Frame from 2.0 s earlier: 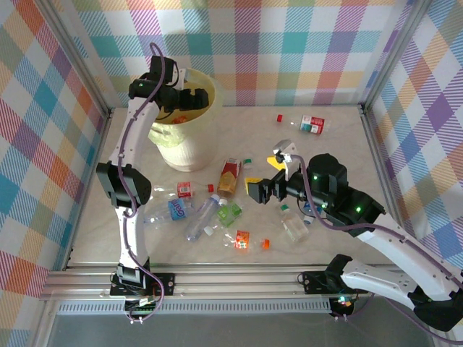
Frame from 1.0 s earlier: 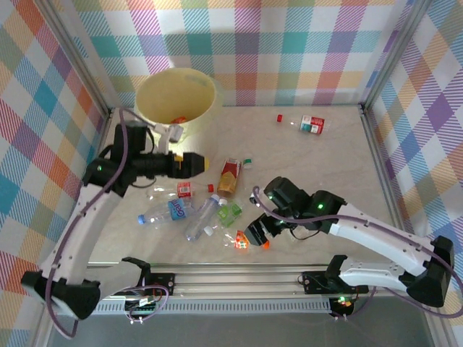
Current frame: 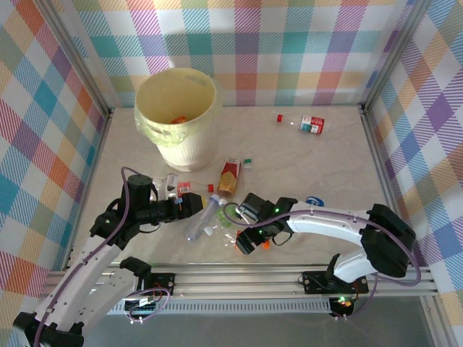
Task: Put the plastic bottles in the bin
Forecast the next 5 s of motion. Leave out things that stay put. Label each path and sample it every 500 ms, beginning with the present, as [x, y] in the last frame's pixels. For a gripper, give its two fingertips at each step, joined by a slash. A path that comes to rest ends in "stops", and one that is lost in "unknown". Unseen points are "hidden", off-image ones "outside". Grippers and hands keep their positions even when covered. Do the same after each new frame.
orange-label bottle with orange cap: [245, 240] [243, 238] [240, 231] [235, 221] [231, 213] [231, 211] [227, 194] [223, 158] [205, 123] [189, 92] [185, 80]
white bin with yellow liner: [180, 118] [180, 118] [180, 118] [180, 118] [180, 118] [180, 118] [180, 118] [180, 118] [180, 118] [179, 116] [174, 111]
red-label cola bottle: [179, 190] [179, 189] [179, 186] [179, 183] stops
robot's left gripper: [190, 209]/[205, 203] [190, 210]/[205, 204] [195, 207]/[210, 203] [215, 201]/[226, 203] [224, 202]/[232, 205] [226, 201]/[231, 203] [221, 185]/[230, 185] [211, 145]/[223, 145] [187, 101]/[199, 97] [176, 84]/[186, 77] [174, 76]/[180, 66]
robot's right gripper: [243, 246]/[260, 232] [245, 249]/[259, 236] [243, 241]/[254, 230] [234, 236]/[244, 227] [230, 228]/[237, 222] [229, 228]/[237, 223] [237, 214]/[251, 201] [248, 197]/[269, 173] [237, 189]/[260, 158] [231, 179]/[256, 147] [230, 179]/[255, 148]

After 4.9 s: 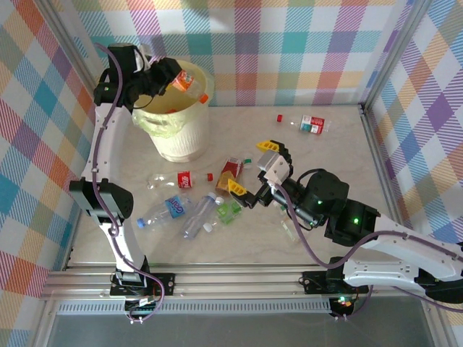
orange-label bottle with orange cap: [185, 82] [178, 74] [172, 80] [177, 95] [188, 110] [187, 121] [186, 126] [185, 126] hidden [185, 126] [185, 126]
white bin with yellow liner: [174, 111] [174, 111] [174, 111] [177, 113] [182, 117] [186, 120] stops
robot's left gripper: [173, 78]/[180, 69] [167, 72]/[173, 62] [157, 74]/[166, 65] [164, 94]/[173, 86] [178, 106]/[188, 100] [187, 115]/[199, 110] [180, 113]/[200, 105] [175, 90]/[198, 88] [204, 143]/[224, 153] [219, 180]/[234, 189] [221, 178]/[236, 188]
robot's right gripper: [230, 179]/[256, 147] [231, 178]/[256, 147] [229, 180]/[254, 149] [226, 181]/[250, 150] [225, 182]/[249, 151] [223, 182]/[246, 152] [236, 167]/[263, 144] [258, 153]/[284, 141] [285, 149]/[312, 151] [304, 190]/[328, 198] [303, 200]/[322, 207]

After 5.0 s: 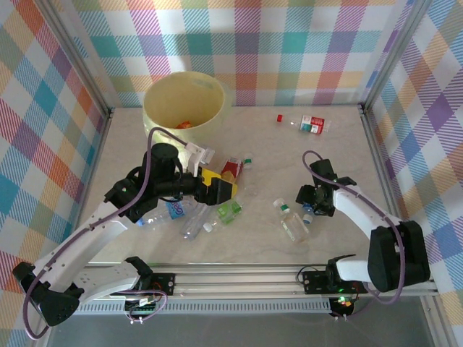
blue-label bottle with white cap: [312, 205] [308, 199] [299, 180] [270, 171] [263, 176] [260, 177] [255, 170] [239, 143] [212, 107] [181, 81] [187, 101]
robot's left gripper: [221, 178]/[236, 188] [223, 180]/[239, 189] [227, 174]/[246, 176] [241, 169]/[258, 165] [255, 169]/[267, 167] [257, 168]/[265, 167] [253, 163]/[261, 163] [233, 131]/[245, 132] [198, 88]/[211, 87] [173, 75]/[186, 73] [180, 90]/[192, 88]
robot's right gripper: [303, 200]/[322, 208] [302, 199]/[317, 206] [294, 172]/[308, 175] [262, 176]/[273, 173] [256, 181]/[265, 177] [254, 182]/[261, 178] [252, 185]/[262, 179] [265, 189]/[276, 174] [278, 173]/[294, 155] [262, 178]/[279, 159] [242, 187]/[263, 164]

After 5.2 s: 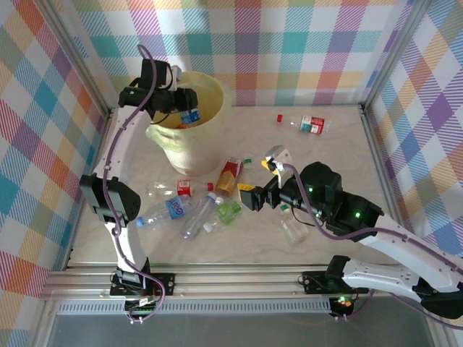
blue-label bottle with white cap: [188, 110] [190, 122] [194, 125] hidden [194, 125] stops
clear square bottle with green neck band: [292, 222] [292, 222] [292, 222] [292, 222] [292, 222] [292, 222] [290, 220] [281, 209] [260, 197] [253, 196] [251, 194]
robot's left gripper: [182, 103]/[194, 100] [178, 110]/[195, 106] [173, 102]/[198, 97] [194, 121]/[211, 124] [224, 177]/[238, 185] [235, 185]/[249, 194] [237, 186]/[252, 195] [238, 184]/[254, 189] [243, 183]/[259, 181] [251, 181]/[260, 179] [252, 181]/[258, 180]
robot's right gripper: [239, 185]/[261, 164] [242, 187]/[265, 168] [251, 199]/[274, 181] [274, 213]/[298, 207] [281, 223]/[305, 221] [282, 229]/[304, 228] [282, 229]/[299, 228] [274, 217]/[287, 216] [254, 204]/[264, 201] [250, 207]/[258, 203] [248, 208]/[259, 201]

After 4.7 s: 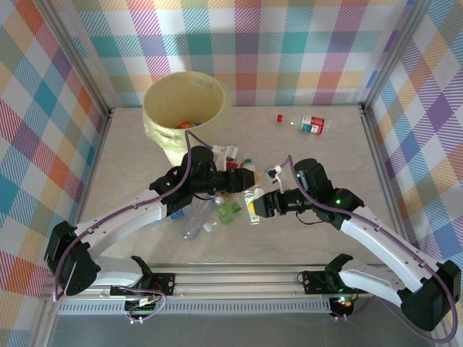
clear square bottle with green neck band: [252, 197] [250, 193] [236, 158] [208, 124] [178, 90] [185, 100] [189, 111] [194, 116] [198, 117] stops
robot's left gripper: [252, 180]/[258, 179] [247, 177]/[254, 177] [232, 138]/[241, 139] [201, 93]/[211, 93] [163, 72]/[172, 68] [174, 84]/[183, 81] [178, 101]/[190, 95] [173, 100]/[195, 90] [177, 105]/[197, 105] [204, 180]/[219, 188] [208, 205]/[226, 210]
robot's right gripper: [250, 207]/[258, 203] [250, 207]/[262, 199] [263, 192]/[278, 174] [261, 171]/[281, 148] [233, 174]/[256, 148] [229, 175]/[254, 149] [232, 178]/[257, 153] [244, 187]/[269, 165] [256, 194]/[282, 176] [254, 192]/[279, 182] [246, 186]/[266, 183]

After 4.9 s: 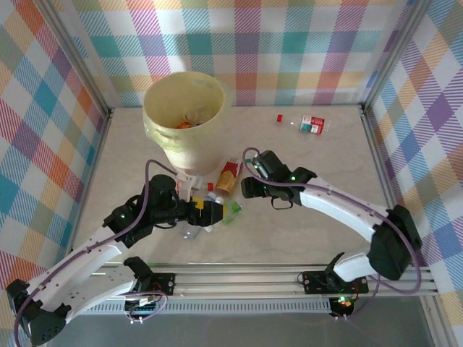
clear square bottle with green neck band: [250, 176] [252, 173] [254, 170] [255, 168] [255, 165] [254, 169] [253, 168] [229, 126] [193, 88] [183, 101] [181, 117]
robot's left gripper: [208, 205]/[225, 210] [207, 203]/[226, 205] [207, 202]/[226, 204] [212, 198]/[231, 195] [232, 175]/[250, 169] [246, 172]/[260, 166] [250, 171]/[259, 167] [224, 124]/[236, 122] [185, 83]/[197, 79] [175, 103]/[188, 99] [172, 120]/[186, 115]
robot's right gripper: [247, 187]/[267, 184] [243, 185]/[263, 183] [242, 184]/[259, 183] [250, 175]/[264, 173] [253, 180]/[266, 175] [253, 187]/[264, 181] [251, 189]/[265, 181] [256, 193]/[273, 178] [261, 188]/[277, 170] [264, 186]/[281, 168] [260, 187]/[278, 171]

